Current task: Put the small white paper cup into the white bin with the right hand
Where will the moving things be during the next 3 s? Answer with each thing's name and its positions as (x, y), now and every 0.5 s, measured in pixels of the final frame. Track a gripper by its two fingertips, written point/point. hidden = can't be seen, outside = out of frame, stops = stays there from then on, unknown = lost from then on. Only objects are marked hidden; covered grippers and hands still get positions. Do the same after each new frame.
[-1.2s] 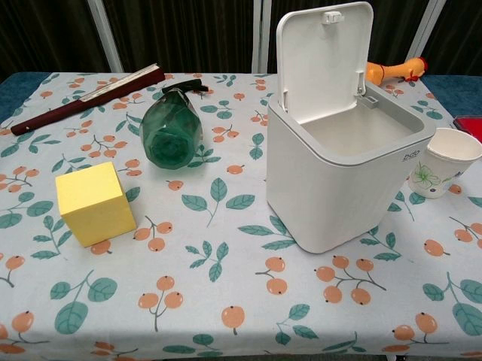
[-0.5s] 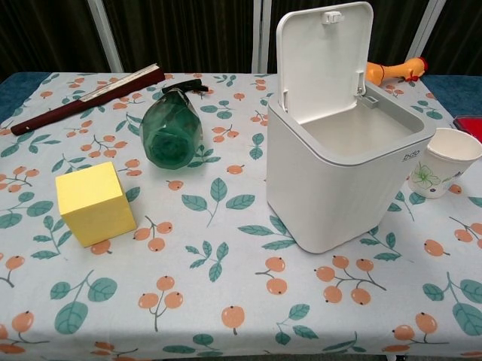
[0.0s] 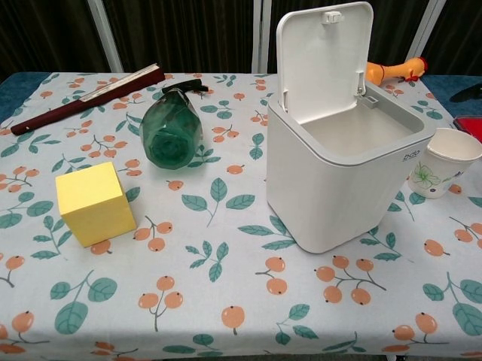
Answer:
small white paper cup: (443, 162) (443, 164) (450, 151) (459, 96) (421, 75) (328, 159) hidden
black robot gripper: (450, 100)/(480, 173) (424, 112)/(459, 181) (434, 110)/(459, 164) (448, 102)/(469, 136) outside (433, 83)/(480, 4) outside

